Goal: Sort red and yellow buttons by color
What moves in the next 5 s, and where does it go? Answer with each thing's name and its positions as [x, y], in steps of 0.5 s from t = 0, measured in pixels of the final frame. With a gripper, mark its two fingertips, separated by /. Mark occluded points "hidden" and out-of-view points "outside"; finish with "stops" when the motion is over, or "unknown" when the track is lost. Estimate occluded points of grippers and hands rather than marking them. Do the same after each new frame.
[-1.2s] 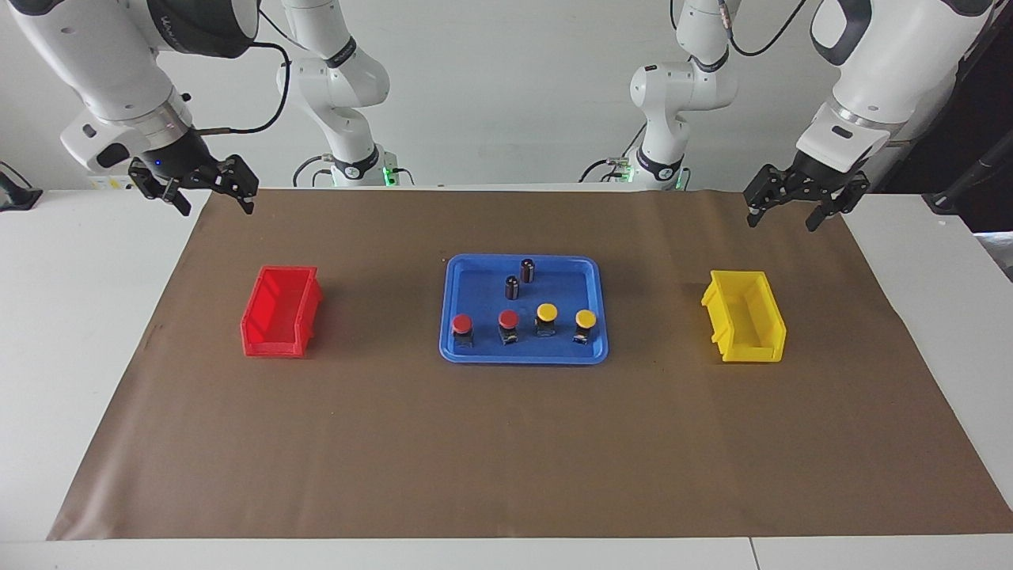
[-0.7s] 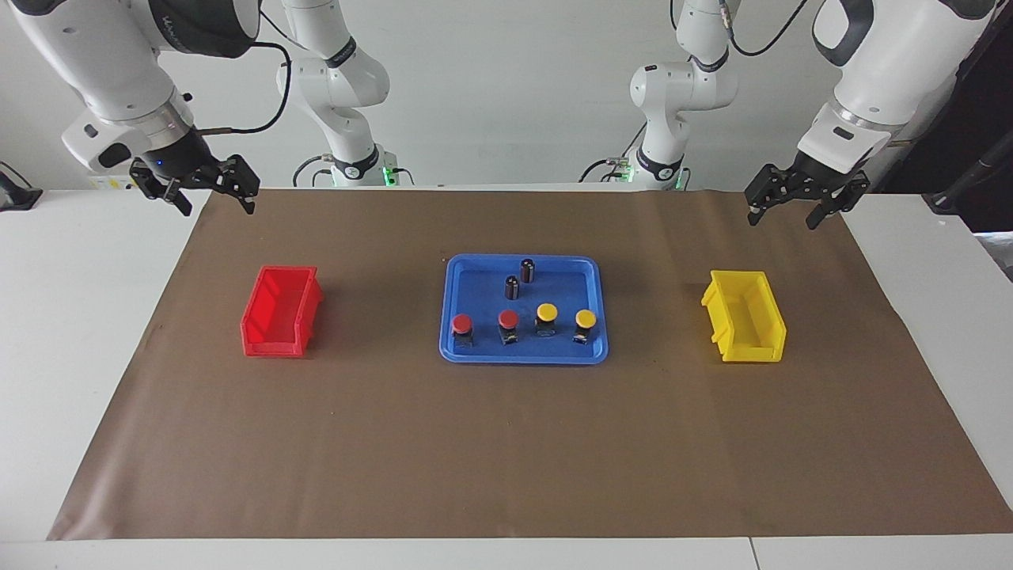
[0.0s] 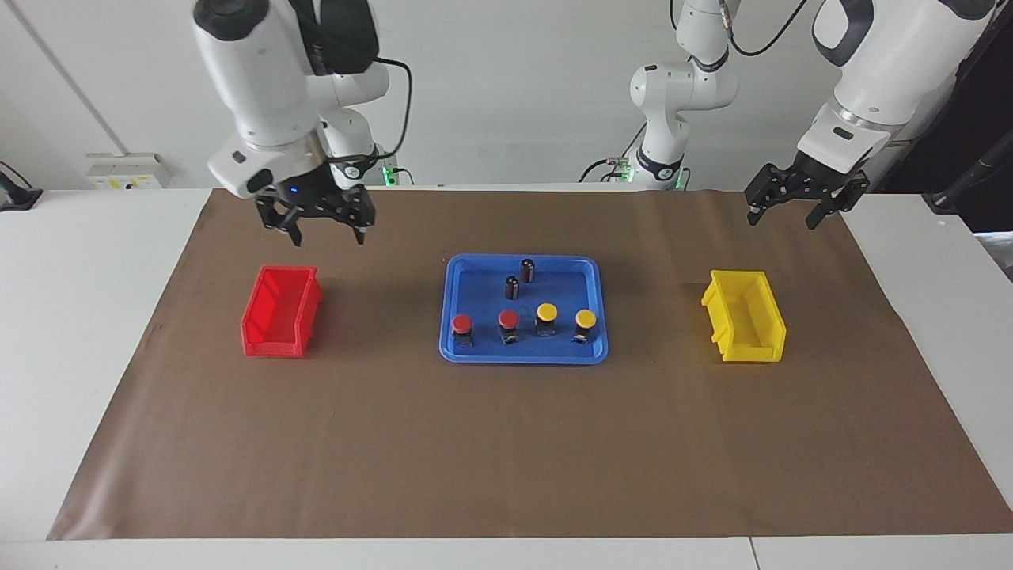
red button: [462, 329] [462, 329] [462, 329] [458, 324] [392, 303] [263, 275] [276, 284] [284, 290] stops
yellow button: [584, 326] [584, 326] [584, 326] [584, 326] [584, 326] [584, 326] [585, 324] [587, 322] [690, 285] [759, 283] [754, 290]
robot's left gripper: [756, 221]/[810, 224] [755, 221]/[810, 224] [755, 221]/[810, 224] [755, 219]/[809, 221] [622, 265]/[667, 264] [579, 308]/[612, 307] [574, 319]/[605, 317] [577, 325]/[596, 323] [666, 270]/[687, 268] [765, 277]/[785, 276] [745, 290]/[764, 289]
robot's right gripper: [306, 245]/[363, 243] [436, 323]/[484, 324] [443, 331]/[485, 331] [449, 331]/[474, 331] [383, 301]/[404, 299] [252, 276]/[272, 272] [270, 287]/[289, 283] [278, 294]/[296, 291] [275, 293]/[293, 290] [264, 287]/[293, 280] [396, 288]/[434, 284]

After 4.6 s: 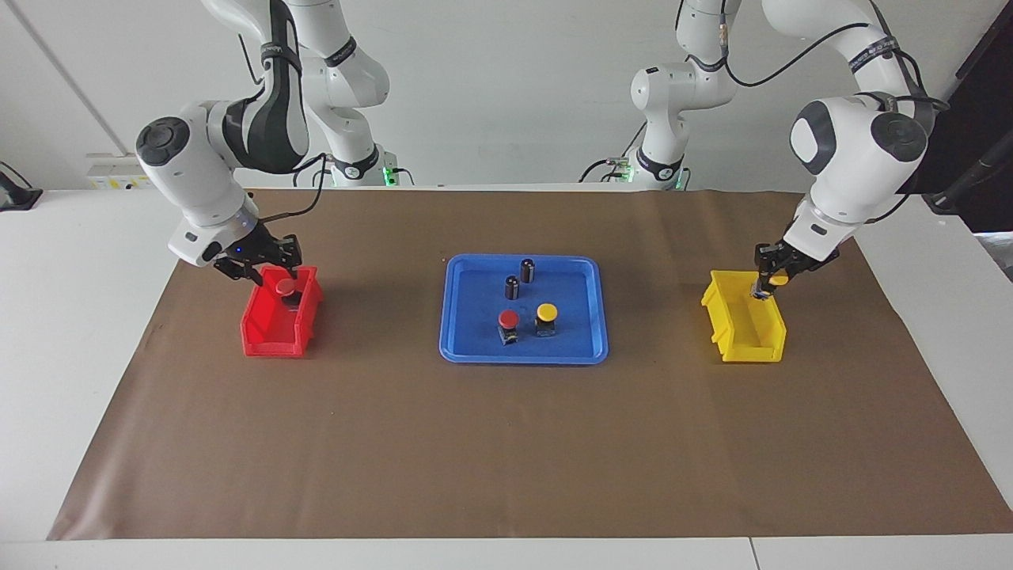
red button: [508, 326] [508, 326] [508, 326] [508, 326] [505, 326] [424, 316] [258, 302] [269, 315] [275, 320] stops
yellow button: [769, 285] [751, 292] [739, 297] stops
yellow button: [546, 320] [546, 320] [546, 320] [546, 320] [546, 320] [546, 320] [546, 320] [546, 320] [546, 318] [641, 314] [768, 316]
robot's left gripper: [765, 280]/[785, 280] [741, 294]/[760, 293] [733, 297]/[763, 296] [763, 255]/[810, 255] [741, 263]/[792, 263] [689, 285]/[739, 283] [543, 301]/[587, 299] [535, 314]/[575, 310] [539, 319]/[558, 316] [610, 317]/[630, 312] [773, 312]/[795, 310]
robot's right gripper: [263, 284]/[294, 277] [444, 293]/[481, 290] [509, 334]/[541, 333] [499, 328]/[531, 328] [495, 322]/[525, 322] [440, 313]/[462, 311] [240, 296]/[261, 291] [255, 311]/[275, 306] [262, 318]/[282, 313] [251, 313]/[286, 304] [205, 266]/[259, 254]

